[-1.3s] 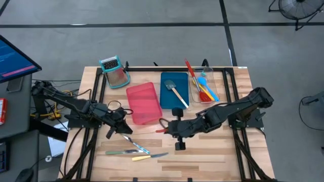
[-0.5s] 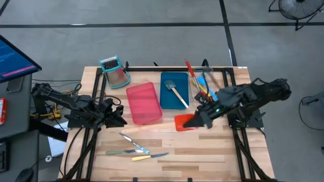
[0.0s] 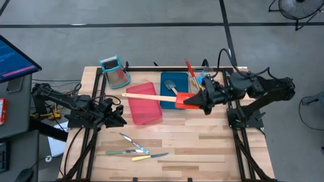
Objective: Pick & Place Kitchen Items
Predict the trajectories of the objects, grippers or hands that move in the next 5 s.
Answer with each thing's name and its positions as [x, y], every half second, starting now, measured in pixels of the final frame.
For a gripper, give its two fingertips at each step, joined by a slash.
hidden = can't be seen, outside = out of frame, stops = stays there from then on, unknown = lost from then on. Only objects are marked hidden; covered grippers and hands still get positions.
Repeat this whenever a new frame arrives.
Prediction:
orange spatula with wooden handle: [164, 99] [179, 114] [193, 129] [208, 145] [198, 141] [188, 137] [178, 134] [169, 135] [160, 136] [152, 135] [148, 131]
robot's left gripper: [126, 123]/[124, 125] [127, 121]/[125, 122] [129, 117]/[127, 119] [129, 117]/[127, 119] [129, 114]/[127, 116] [131, 109]/[128, 111] [138, 113]/[136, 115] [149, 128]/[147, 130] [152, 131]/[150, 134] stops
robot's right gripper: [184, 104]/[184, 104] [184, 84]/[184, 85] [201, 88]/[200, 88] [228, 133]/[226, 131] [225, 138]/[223, 136] [203, 132]/[203, 132] [197, 134]/[198, 133] [186, 137]/[186, 137] [174, 131]/[174, 131] [167, 126]/[167, 126] [164, 121]/[164, 120]

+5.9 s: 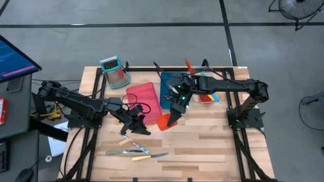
orange spatula with wooden handle: [150, 129] [150, 130] [152, 121] [154, 111] [155, 102] [155, 95] [155, 93] [155, 92] [155, 90] [154, 92] [152, 89]
robot's left gripper: [150, 134]/[150, 134] [150, 134]/[150, 134] [151, 131]/[151, 131] [155, 116]/[155, 116] [157, 105]/[157, 105] [158, 96]/[158, 96] [158, 95]/[158, 95] [157, 94]/[157, 94] [157, 94]/[157, 94] [156, 96]/[156, 96] [154, 92]/[154, 92]
robot's right gripper: [168, 127]/[168, 126] [187, 134]/[188, 135] [204, 115]/[202, 114] [206, 107]/[203, 102] [186, 107]/[185, 101] [186, 104]/[185, 95] [187, 101]/[185, 96] [182, 101]/[183, 95] [177, 107]/[185, 97] [166, 108]/[173, 102] [154, 112]/[160, 106]

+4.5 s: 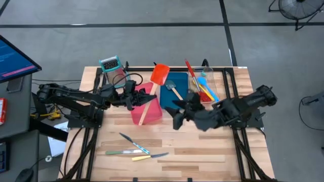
orange spatula with wooden handle: [154, 92] [152, 89] [151, 93] [152, 96] [152, 97] [153, 97] [159, 95] [173, 89] [176, 88] [175, 92] [178, 93]
robot's left gripper: [156, 96]/[156, 96] [154, 92]/[154, 92] [153, 98]/[153, 98] [153, 101]/[153, 101] [153, 102]/[153, 102] [153, 102]/[153, 102] [153, 106]/[152, 107] [153, 111]/[149, 112] [144, 114]/[144, 114] [136, 95]/[136, 95] [135, 94]/[135, 94]
robot's right gripper: [166, 108]/[173, 102] [154, 112]/[160, 106] [144, 116]/[150, 111] [143, 114]/[147, 110] [141, 112]/[143, 110] [142, 111]/[142, 110] [147, 113]/[147, 113] [176, 106]/[176, 106] [182, 103]/[182, 103] [181, 104]/[181, 104] [183, 101]/[183, 101]

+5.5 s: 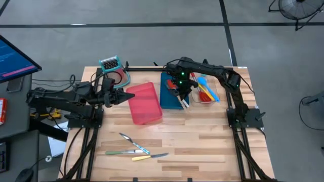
knife with blue patterned handle: [135, 144] [135, 144] [135, 144] [135, 144] [135, 144] [135, 144] [135, 144] [135, 144] [135, 143] [135, 141] [137, 131]
robot's left gripper: [134, 95]/[134, 95] [136, 101]/[136, 101] [134, 107]/[134, 107] [131, 123]/[131, 123] [134, 143]/[134, 144] [140, 151]/[137, 158] [145, 147]/[142, 153] [145, 145]/[142, 151] [145, 146]/[143, 150] [144, 147]/[144, 148] [147, 143]/[147, 144]
robot's right gripper: [182, 100]/[184, 99] [178, 95]/[182, 93] [185, 104]/[186, 100] [186, 137]/[187, 132] [177, 156]/[178, 145] [187, 162]/[189, 152] [190, 163]/[193, 153] stops

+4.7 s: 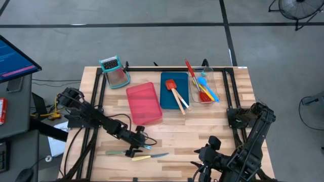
knife with blue patterned handle: [135, 141] [138, 124] [142, 108] [143, 101] [143, 102] [143, 102] [144, 104] stops
robot's left gripper: [144, 147]/[144, 147] [148, 134]/[148, 134] [145, 93]/[145, 93] [147, 89]/[147, 89] [147, 91]/[147, 91] [147, 93]/[147, 93] [146, 94]/[147, 94] [148, 95]/[152, 97] [146, 97]/[147, 101] [141, 130]/[141, 136] [129, 156]/[127, 160]

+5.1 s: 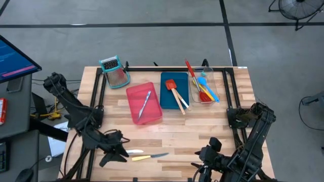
knife with yellow handle: [150, 157] [150, 157] [150, 157] [150, 157] [150, 157] [150, 157] [150, 157] [150, 157] [151, 156] [151, 143] [144, 126]
robot's left gripper: [128, 157]/[127, 161] [127, 157]/[127, 157] [133, 153]/[133, 153] [140, 154]/[139, 159] [140, 154]/[139, 162] [142, 154]/[141, 162] [142, 155]/[142, 162] [143, 156]/[143, 158] [142, 157]/[142, 158] [144, 145]/[144, 147] [124, 120]/[123, 121]

